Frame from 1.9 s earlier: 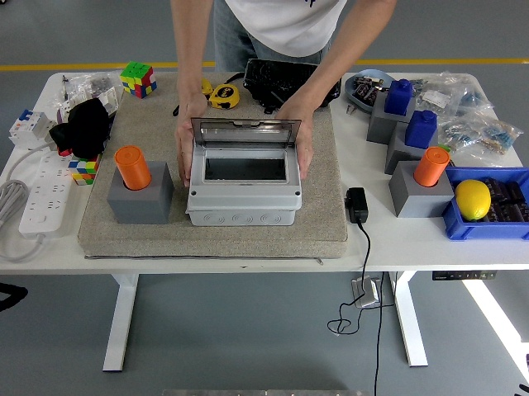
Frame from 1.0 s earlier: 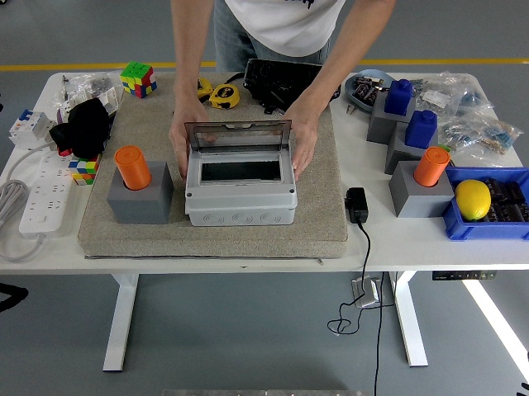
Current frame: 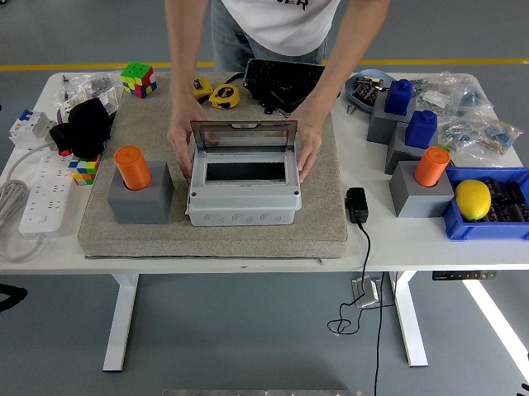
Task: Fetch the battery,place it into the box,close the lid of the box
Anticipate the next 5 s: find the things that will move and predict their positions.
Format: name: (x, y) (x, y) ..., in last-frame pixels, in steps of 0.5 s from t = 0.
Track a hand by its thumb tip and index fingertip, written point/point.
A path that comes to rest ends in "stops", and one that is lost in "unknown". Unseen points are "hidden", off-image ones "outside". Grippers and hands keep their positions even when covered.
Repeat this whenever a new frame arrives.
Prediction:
human hand on the left: (217, 140)/(189, 181) (210, 140)/(186, 176) (188, 144)/(185, 175) (205, 139)/(186, 173) (158, 20)/(158, 55) outside outside outside outside outside outside
human hand on the right: (275, 139)/(301, 180) (274, 137)/(298, 178) (285, 134)/(296, 178) (277, 136)/(296, 177) (251, 82)/(288, 92) outside outside outside outside outside outside

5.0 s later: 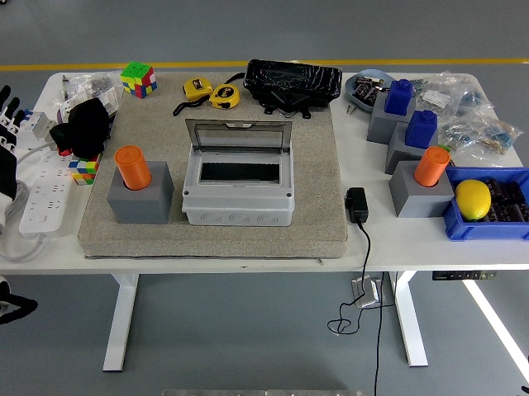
left robot hand: (0, 103)/(8, 87) (27, 107)/(57, 93) (63, 115)/(50, 95) (62, 114)/(46, 93) (76, 115)/(46, 90) (95, 122)/(74, 99) (117, 121)/(98, 99) (136, 120)/(121, 99) (155, 146)/(121, 108) (162, 157)/(126, 114) (164, 160)/(131, 121)
human hand on the left: outside (10, 25)/(15, 40) outside (38, 2)/(22, 9) outside (51, 36)/(56, 33) (107, 14)/(116, 12) (167, 9)/(173, 6) (165, 14)/(174, 11) stops
human hand on the right: outside outside outside outside outside (193, 27)/(203, 39) (228, 120)/(232, 139) stops

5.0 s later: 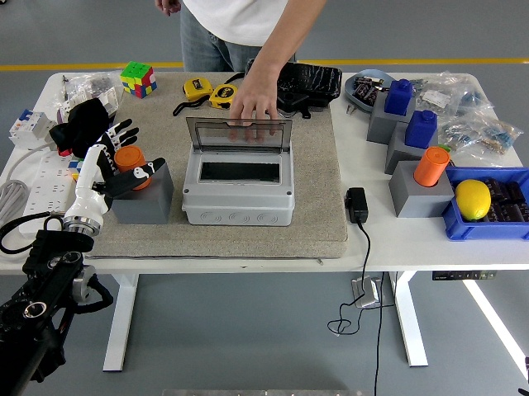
left robot hand: (164, 160)/(131, 121) (166, 163)/(139, 128) (169, 163)/(143, 131) (170, 164)/(148, 139) (170, 164)/(153, 161) (170, 162)/(151, 167) (169, 158)/(149, 163) (172, 158)/(149, 163) (167, 153)/(145, 160) (169, 154)/(147, 161) (174, 158)/(154, 160)
human hand on the left: (168, 14)/(176, 11) (169, 21)/(173, 21) (168, 29)/(174, 27) outside (167, 19)/(172, 20) stops

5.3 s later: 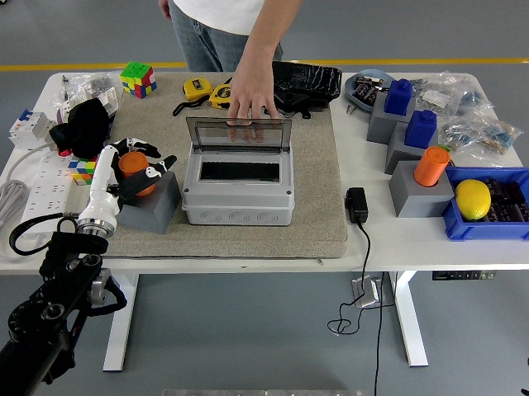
orange cylindrical battery: (137, 174) (137, 173) (131, 174) (125, 173) (113, 152) (141, 137) (198, 160) (236, 187) (250, 188) (259, 169) (262, 169)
left robot hand: (175, 158)/(160, 155) (177, 167)/(156, 152) (170, 160)/(148, 155) (163, 152)/(141, 156) (155, 129)/(132, 132) (193, 129)/(169, 129) (248, 170)/(228, 164) (277, 208)/(262, 196) (285, 210)/(273, 197) (293, 190)/(281, 177) (297, 189)/(284, 177)

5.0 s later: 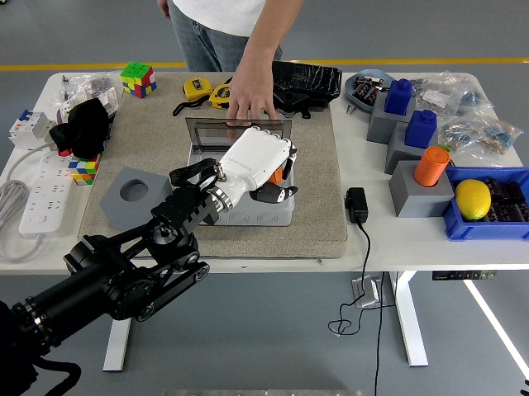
orange cylindrical battery: (262, 169) (263, 169) (260, 170) (248, 172) (231, 173) (219, 173) stops
left robot hand: (297, 189)/(284, 177) (298, 188)/(285, 176) (300, 190)/(283, 178) (307, 190)/(278, 177) (316, 181)/(282, 164) (321, 168)/(293, 130) (316, 148)/(291, 82) (289, 127)/(261, 72) (275, 133)/(246, 96) (270, 148)/(244, 118) (263, 163)/(235, 133)

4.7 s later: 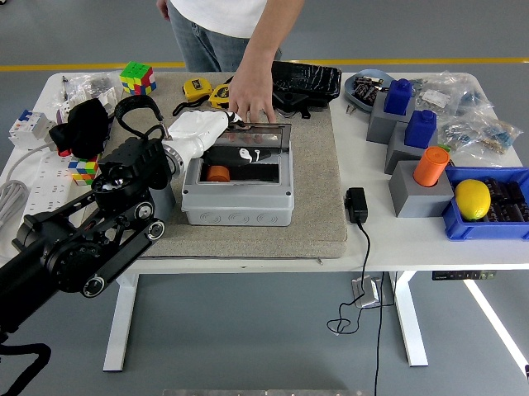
tinted transparent box lid: (240, 137) (238, 146) (238, 165) stops
left robot hand: (270, 153)/(246, 125) (259, 169)/(228, 139) (257, 157)/(240, 142) (216, 58)/(207, 44) (72, 18)/(72, 8) (13, 55)/(11, 38) (1, 64)/(14, 48) (3, 63)/(24, 51) (6, 63)/(26, 53) stops
human hand on the right: (231, 118)/(232, 139) (228, 118)/(231, 138) (222, 111)/(227, 130) (196, 84)/(210, 93) outside outside outside outside outside outside outside

